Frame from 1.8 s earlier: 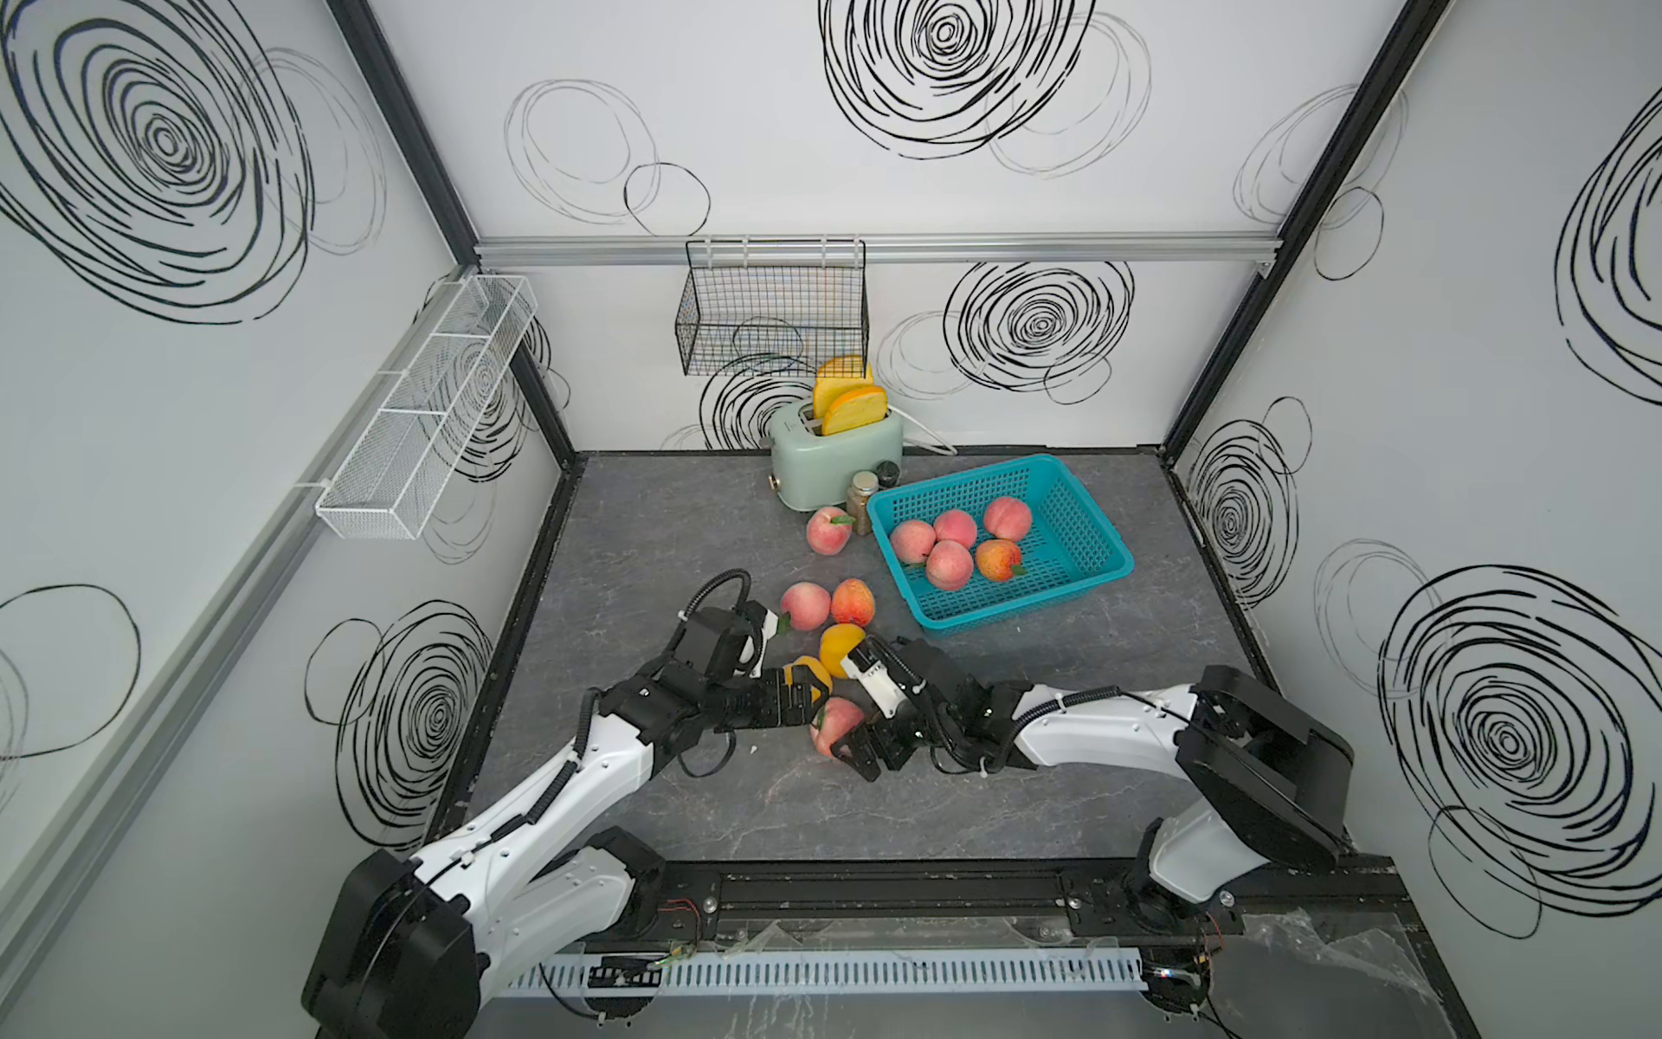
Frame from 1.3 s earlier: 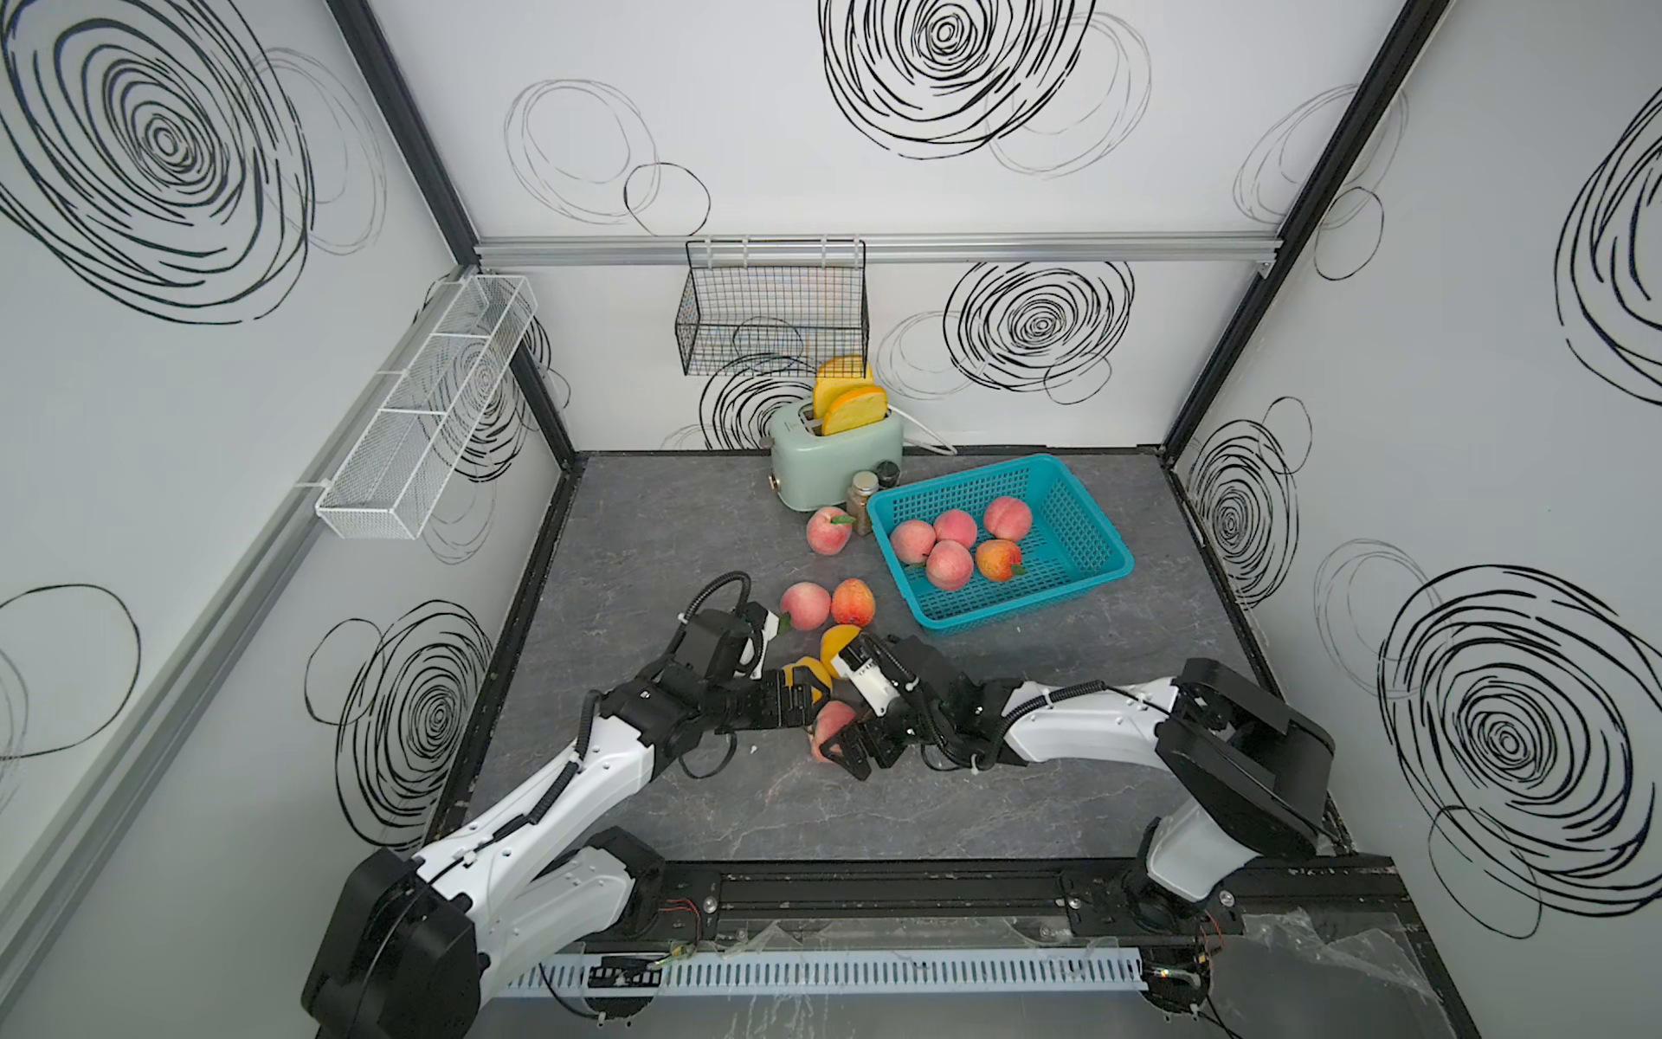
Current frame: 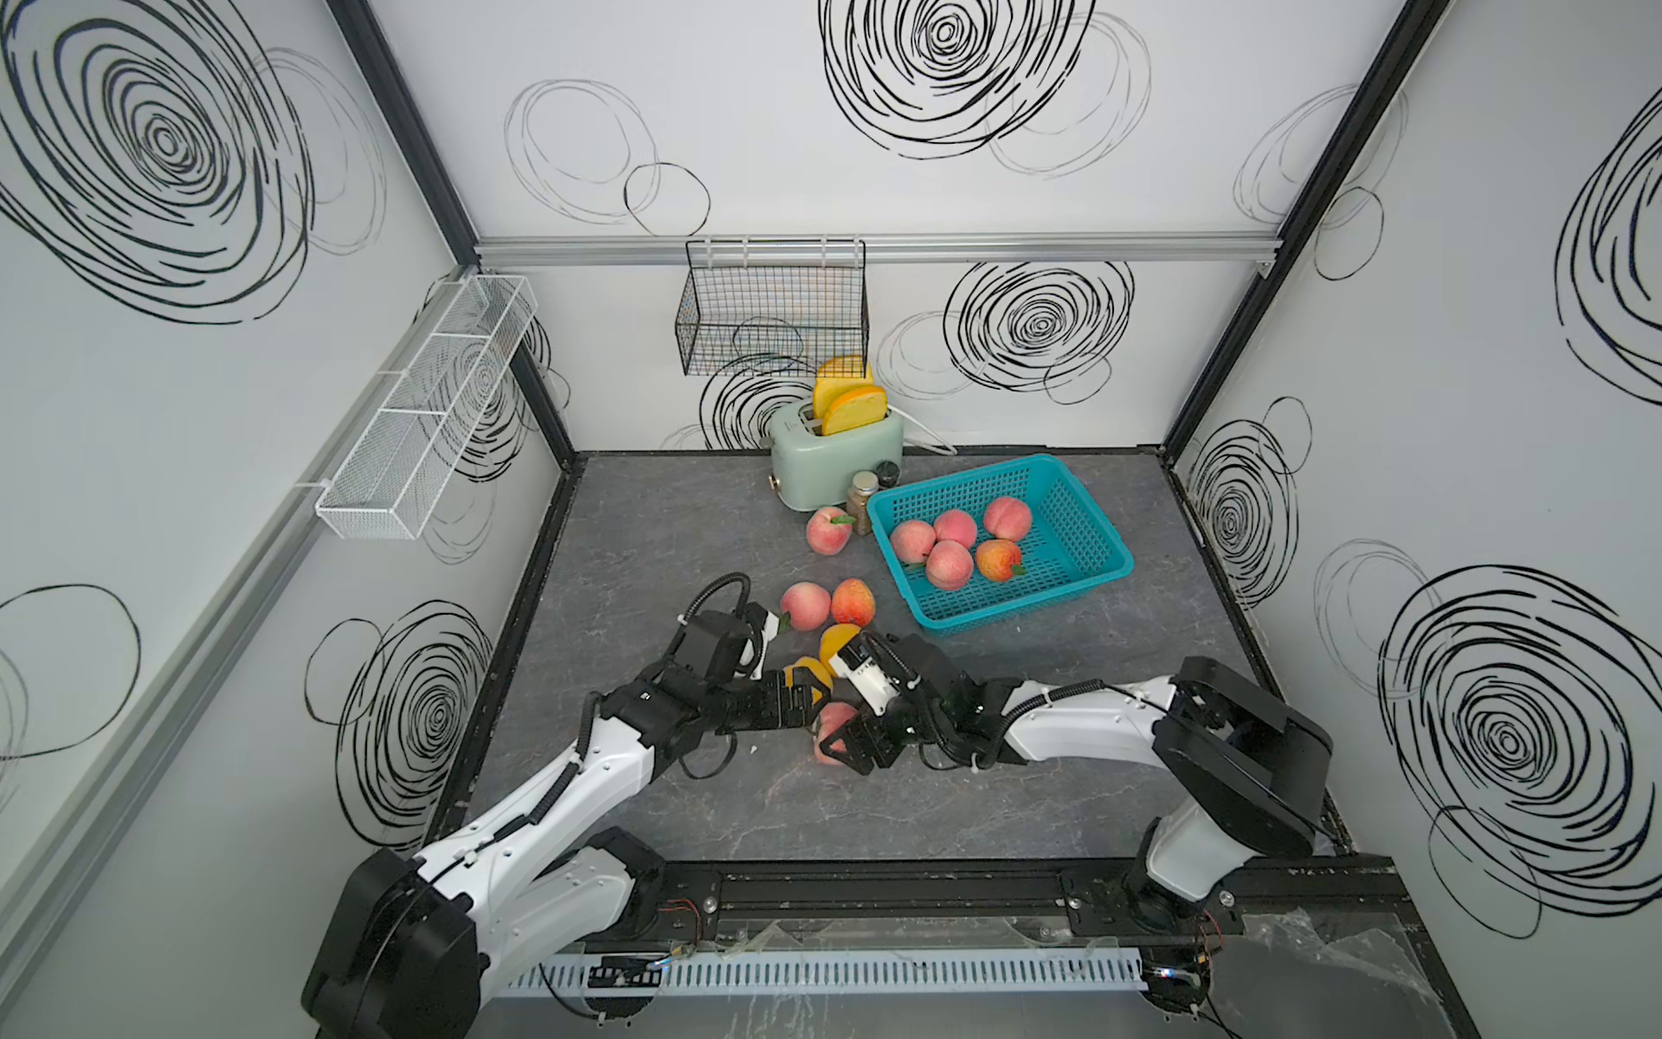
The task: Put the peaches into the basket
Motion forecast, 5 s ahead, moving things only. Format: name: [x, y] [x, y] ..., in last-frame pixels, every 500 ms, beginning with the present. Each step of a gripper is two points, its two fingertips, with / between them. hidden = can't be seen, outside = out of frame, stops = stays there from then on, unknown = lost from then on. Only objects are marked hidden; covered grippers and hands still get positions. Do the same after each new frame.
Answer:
pink peach: [839, 732] [872, 678] [906, 624] [939, 582] [962, 560] [969, 558] [969, 563] [969, 569] [964, 576] [960, 583] [955, 588]
left gripper: [823, 712]/[818, 678] [832, 691]/[828, 661] [841, 671]/[837, 643] [852, 652]/[850, 626] [866, 637]/[867, 611] [880, 629]/[883, 603] stops
right gripper: [823, 748]/[847, 709] [857, 692]/[878, 657] [890, 636]/[909, 605] [923, 591]/[940, 564] [946, 567]/[961, 542] [950, 564]/[966, 540] [950, 570]/[966, 545] [950, 577]/[966, 551] [946, 584]/[962, 558] stops

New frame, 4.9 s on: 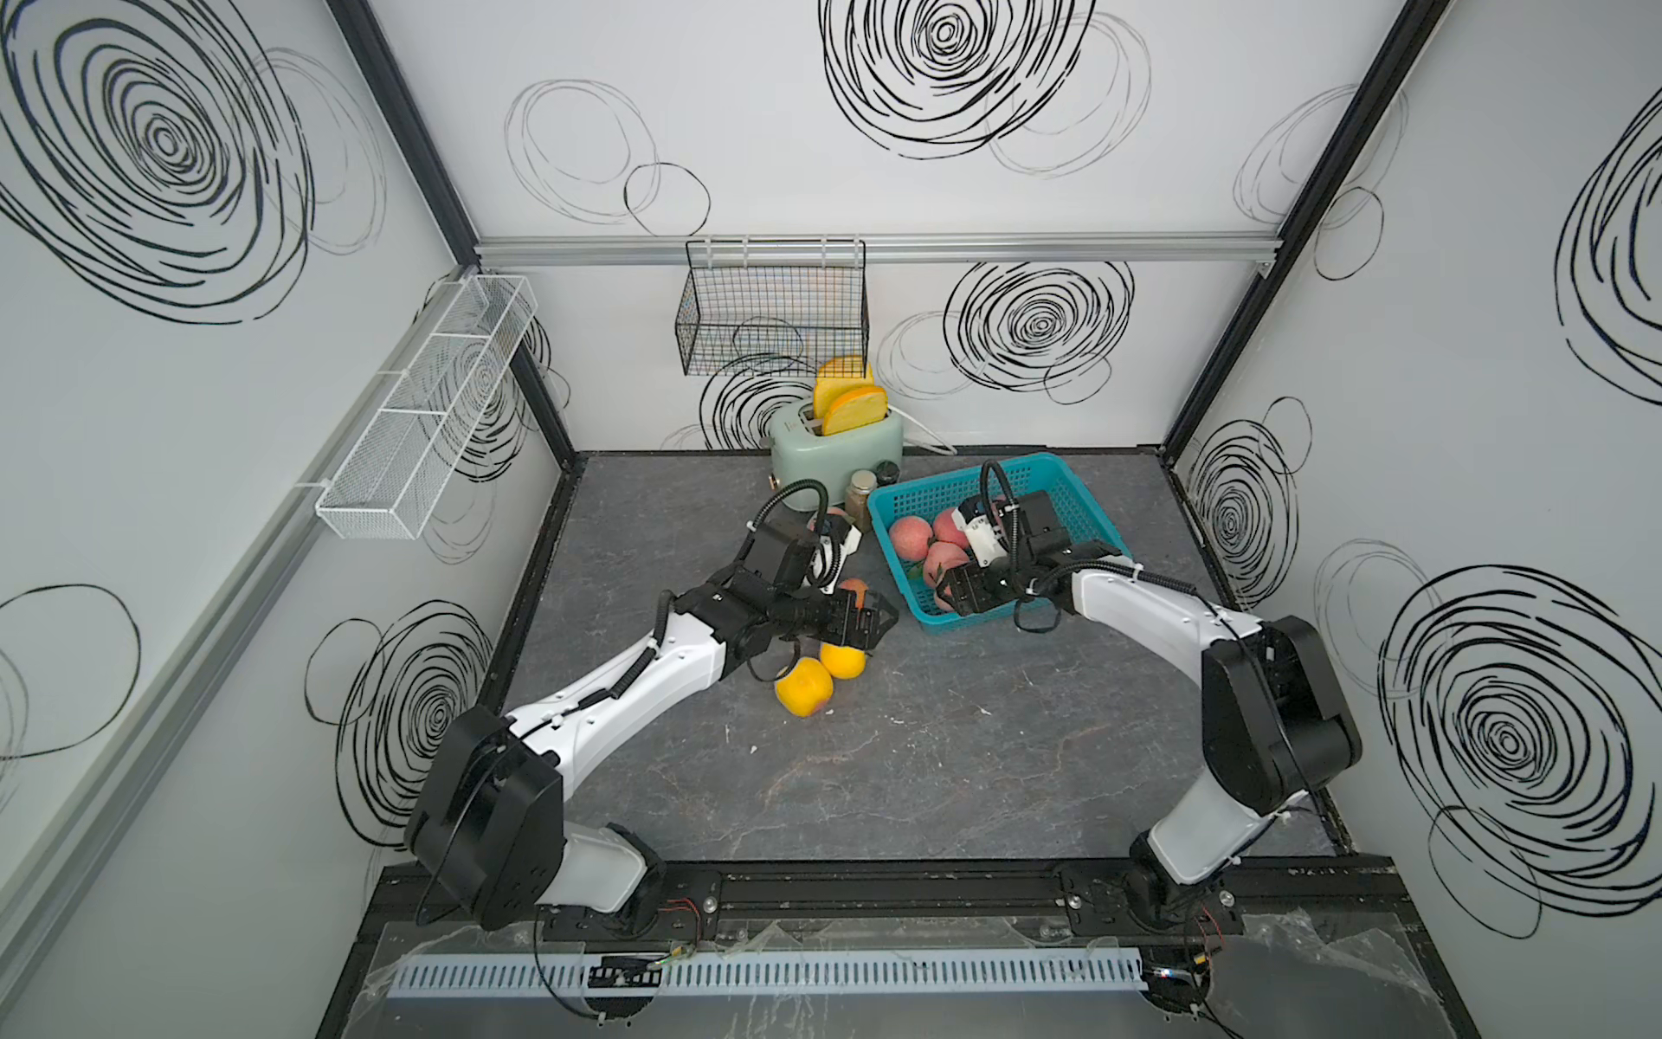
left gripper: [888, 634]/[893, 608] [888, 634]/[893, 608] [888, 634]/[893, 608] [888, 634]/[893, 608] [875, 638]/[879, 611] [846, 671]/[848, 639] [828, 687]/[831, 653] [824, 696]/[830, 659] [821, 704]/[828, 665] [820, 704]/[827, 668] [836, 686]/[839, 656]
right gripper: [940, 595]/[956, 569] [940, 597]/[953, 571] [943, 600]/[953, 569] [945, 595]/[953, 564] [944, 587]/[950, 558] [921, 602]/[930, 574] [890, 634]/[905, 608] [885, 650]/[898, 624] [880, 665]/[891, 639] stops

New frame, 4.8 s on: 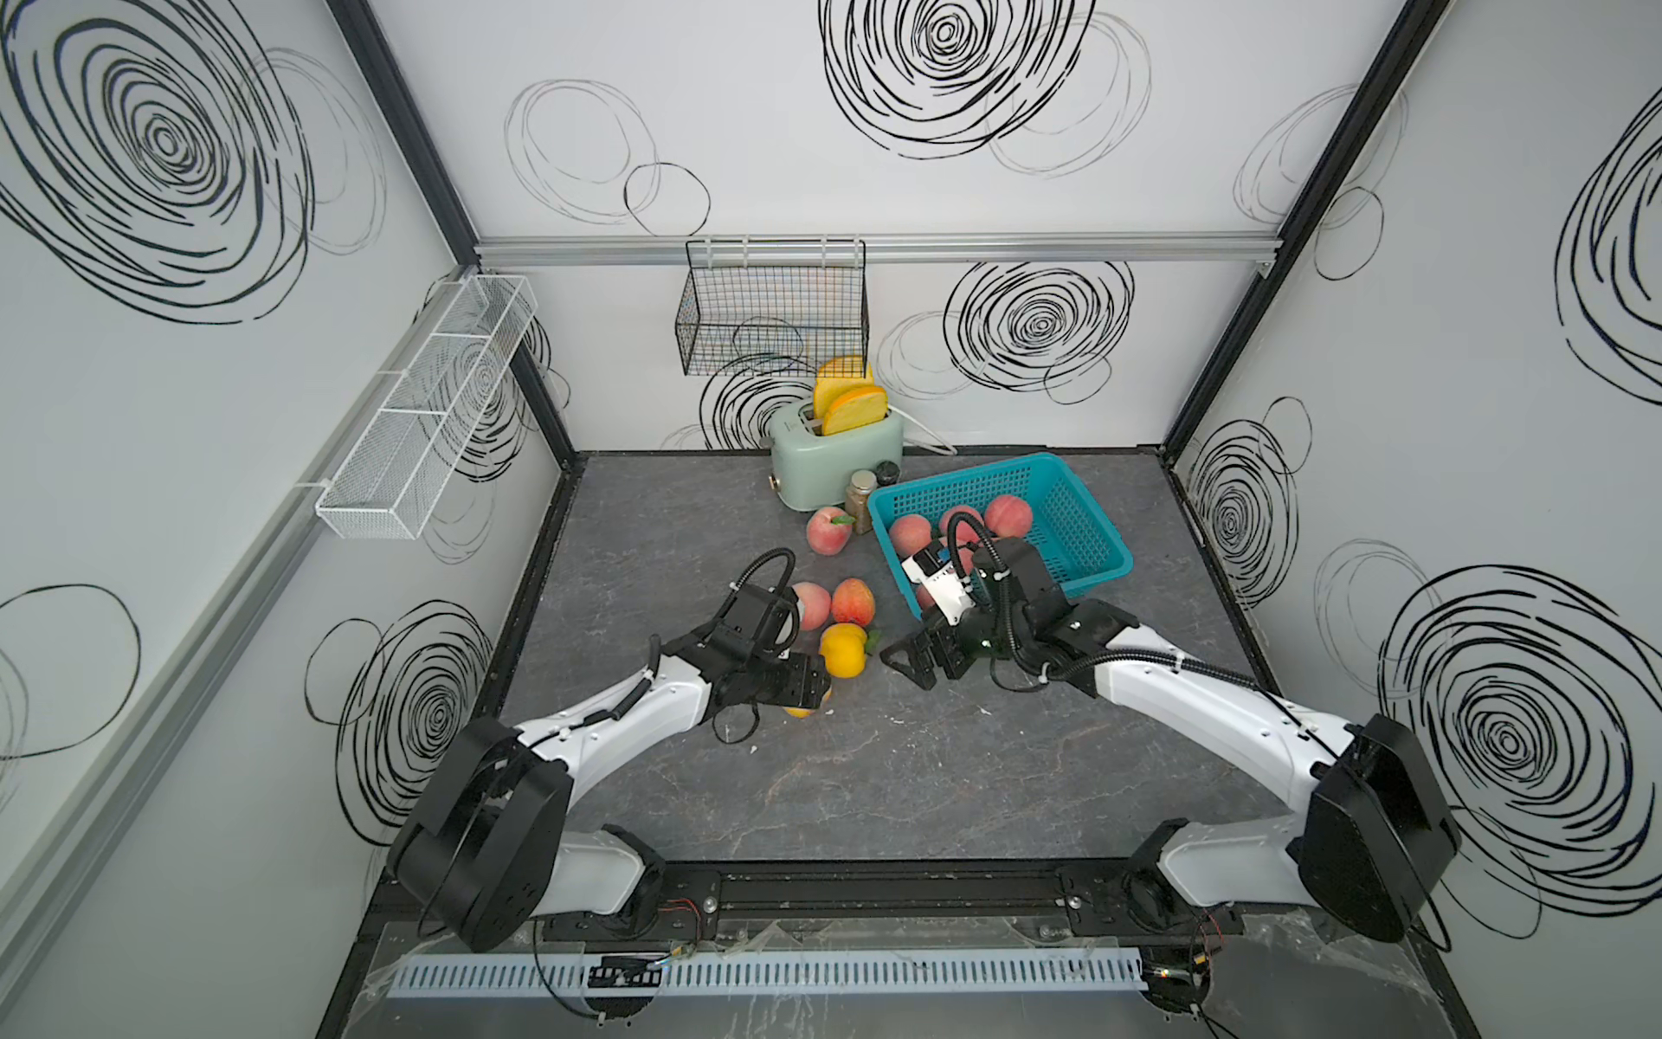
yellow peach: [805, 686] [847, 657] [865, 635] [876, 624] [883, 626] [883, 626] [888, 621] [941, 570] [969, 551] [983, 558] [995, 565]
left gripper: [818, 704]/[826, 668] [862, 660]/[860, 639] [881, 628]/[873, 617] [891, 616]/[881, 606] [901, 621]/[891, 610] [901, 621]/[891, 610] [898, 629]/[883, 600] [889, 613]/[877, 588] [881, 609]/[873, 583] stops
right gripper: [886, 668]/[896, 642] [891, 668]/[901, 642] [883, 666]/[899, 638] [874, 663]/[895, 632] [865, 657]/[891, 621] [862, 652]/[888, 618] [865, 644]/[891, 613] [917, 588]/[939, 560] [946, 562]/[966, 540] [960, 566]/[979, 544] [972, 570]/[990, 549]

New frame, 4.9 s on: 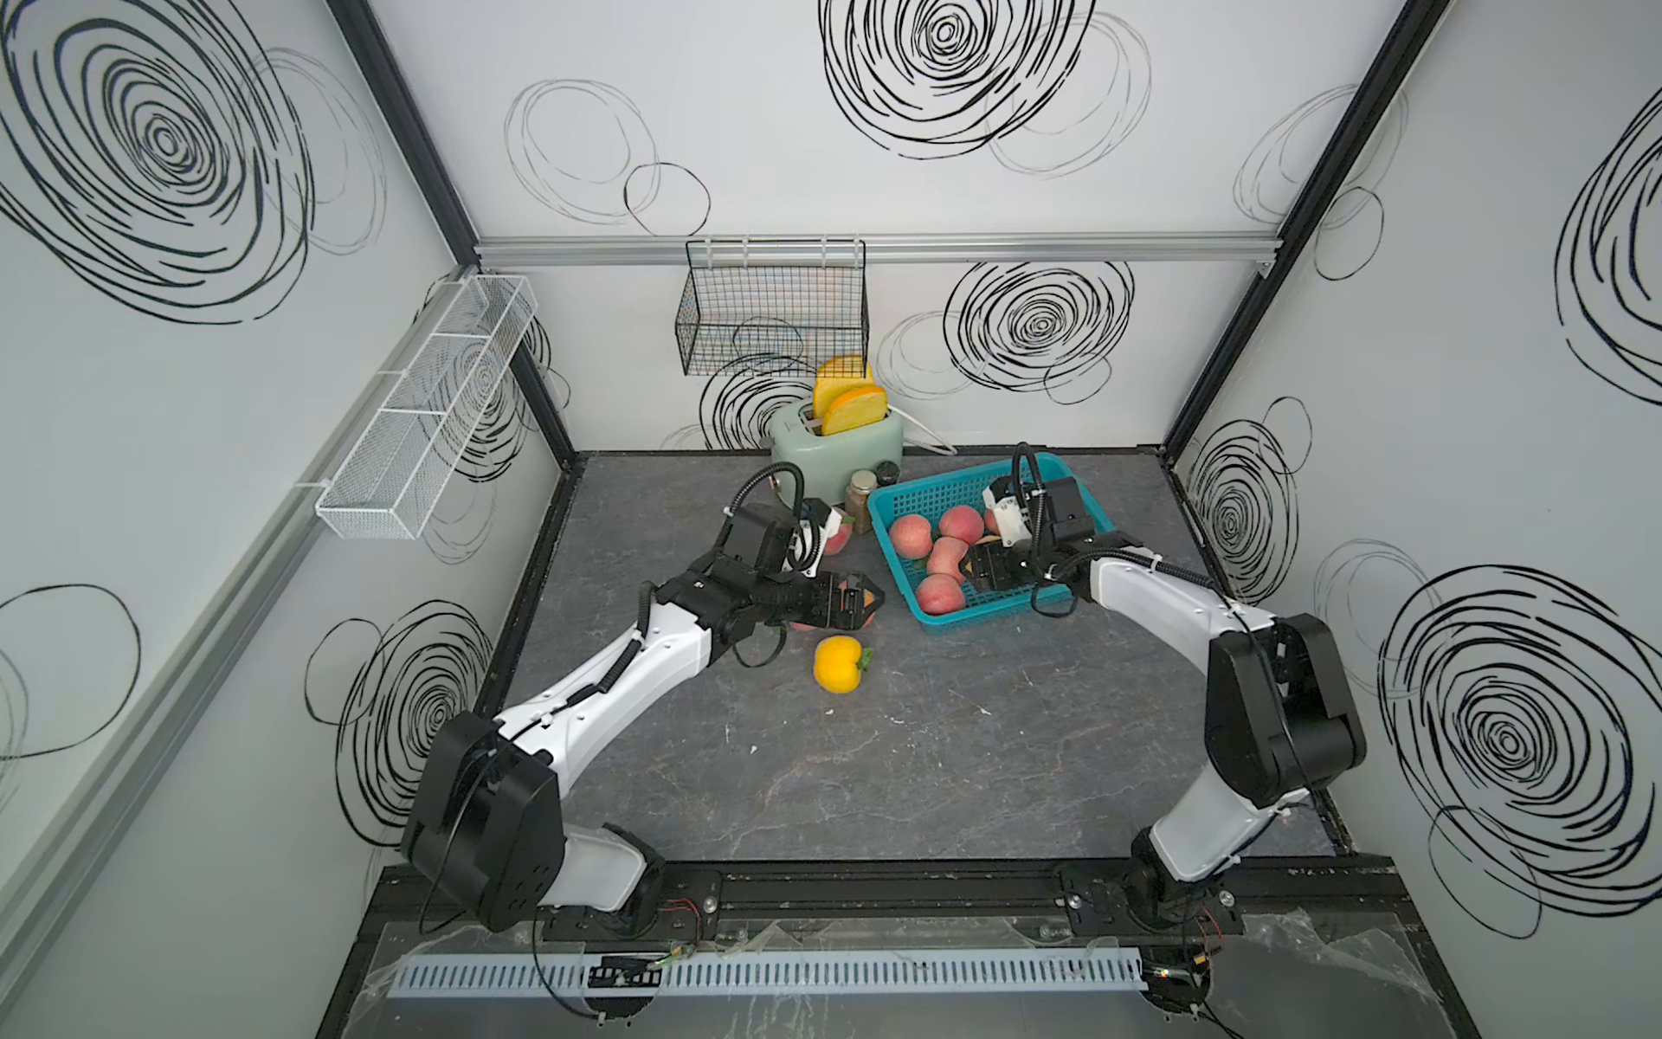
left gripper: [875, 613]/[878, 587] [875, 613]/[878, 587] [875, 616]/[878, 590] [875, 616]/[878, 590] [875, 616]/[878, 590] [873, 616]/[876, 590] [868, 622]/[871, 594] [865, 642]/[870, 611] [862, 662]/[869, 628] [858, 682]/[868, 644] [856, 687]/[866, 650]
right gripper: [971, 569]/[989, 548] [974, 574]/[992, 553] [974, 579]/[989, 556] [971, 582]/[987, 558] [971, 584]/[985, 558] [969, 588]/[978, 558] [971, 581]/[976, 552] [957, 579]/[964, 553] [939, 604]/[949, 579] [923, 635]/[935, 612] [916, 643]/[929, 619]

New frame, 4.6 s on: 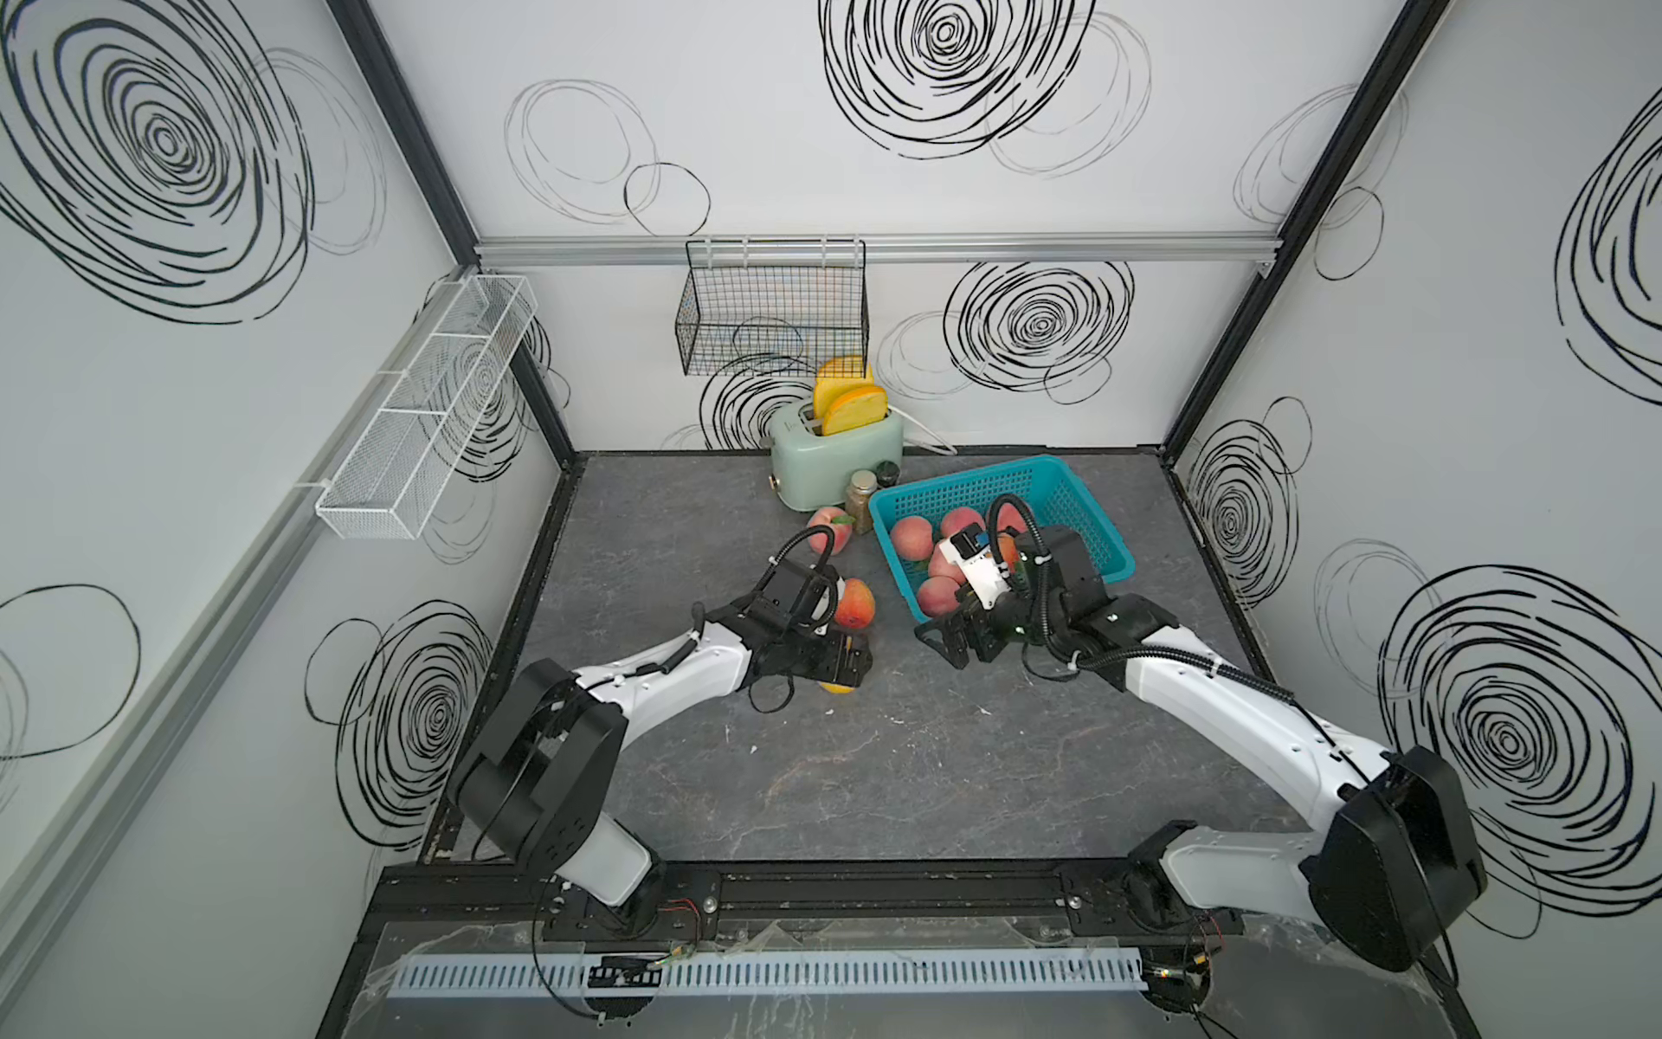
yellow peach: [839, 665] [839, 666] [839, 667] [847, 661] [862, 649] [872, 638] [881, 628] [883, 626] [888, 617] [916, 584] [971, 548]
left gripper: [857, 686]/[867, 647] [856, 687]/[866, 650] [855, 688]/[865, 654] [861, 676]/[869, 648] [879, 648]/[876, 632] [889, 634]/[882, 622] [897, 625]/[887, 615] [898, 625]/[886, 610] [891, 624]/[876, 598] [879, 610]/[868, 583] [882, 599]/[879, 574]
right gripper: [919, 642]/[932, 618] [916, 643]/[929, 619] [912, 644]/[925, 621] [909, 648]/[922, 625] [894, 666]/[909, 641] [880, 666]/[900, 637] [867, 661]/[892, 628] [863, 655]/[889, 623] [865, 643]/[891, 611] [893, 608]/[917, 578] [950, 565]/[970, 538]

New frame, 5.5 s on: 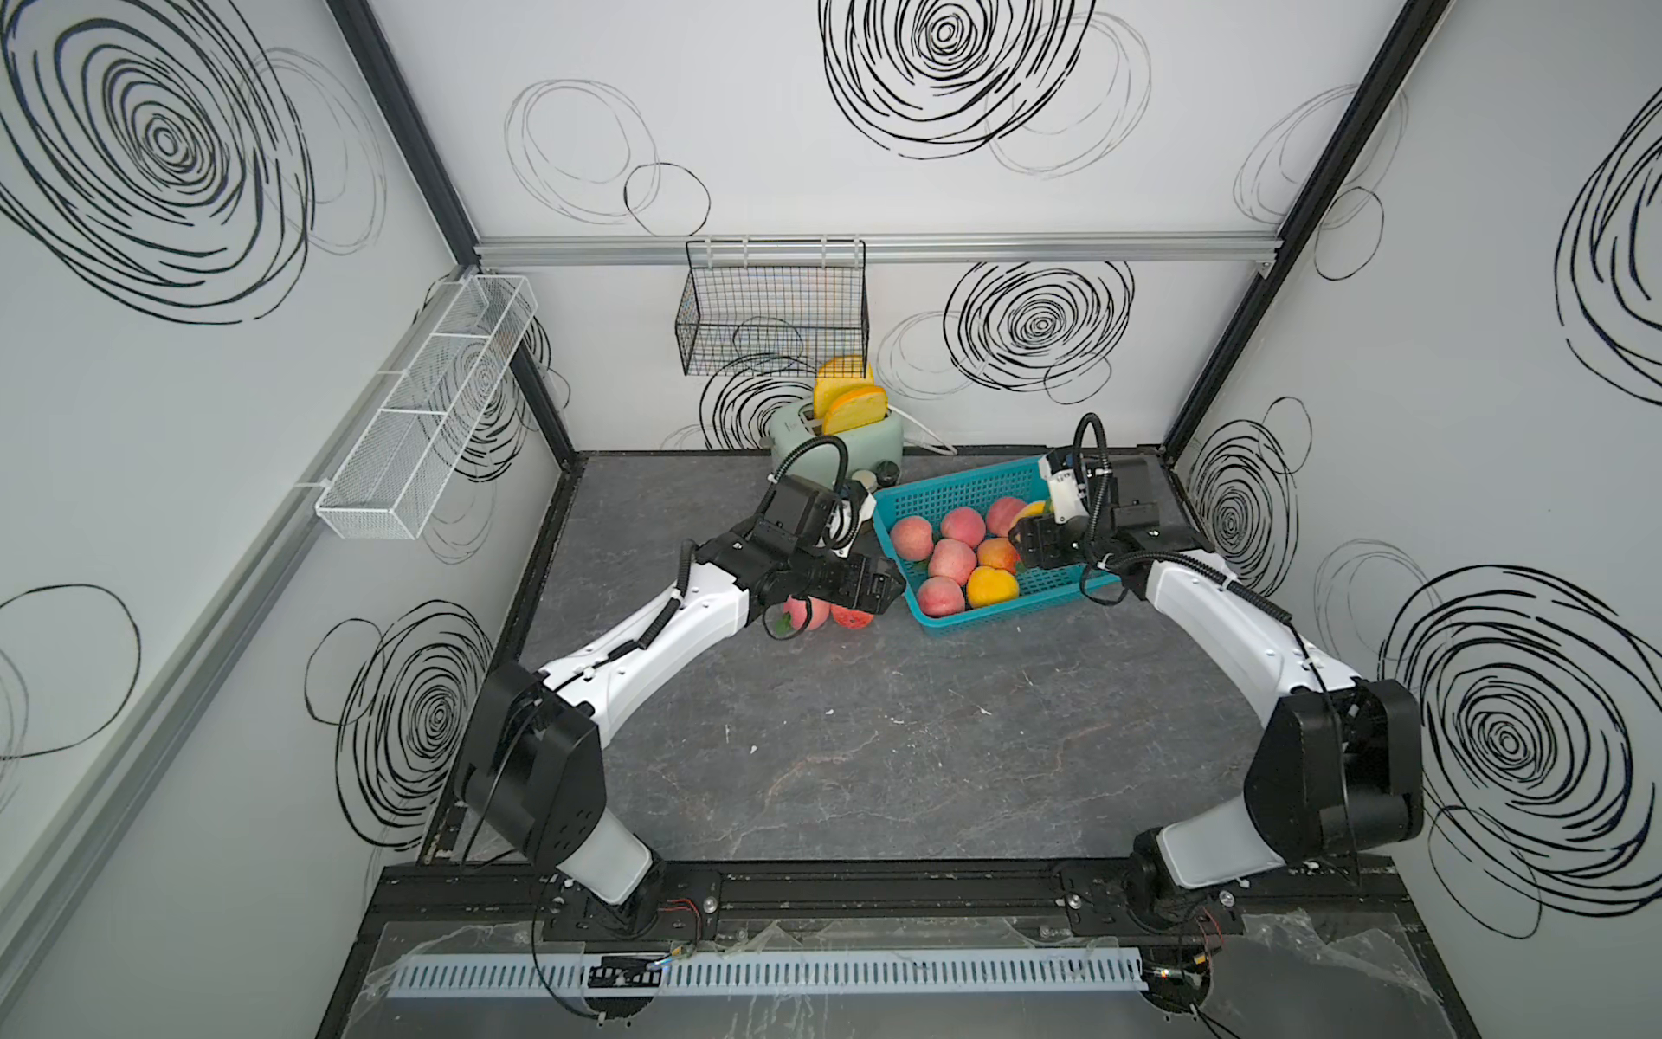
left gripper: [893, 603]/[901, 574] [893, 603]/[901, 574] [888, 626]/[898, 595] [888, 632]/[901, 603] [888, 634]/[901, 605] [886, 634]/[899, 605] [881, 632]/[894, 604] stops

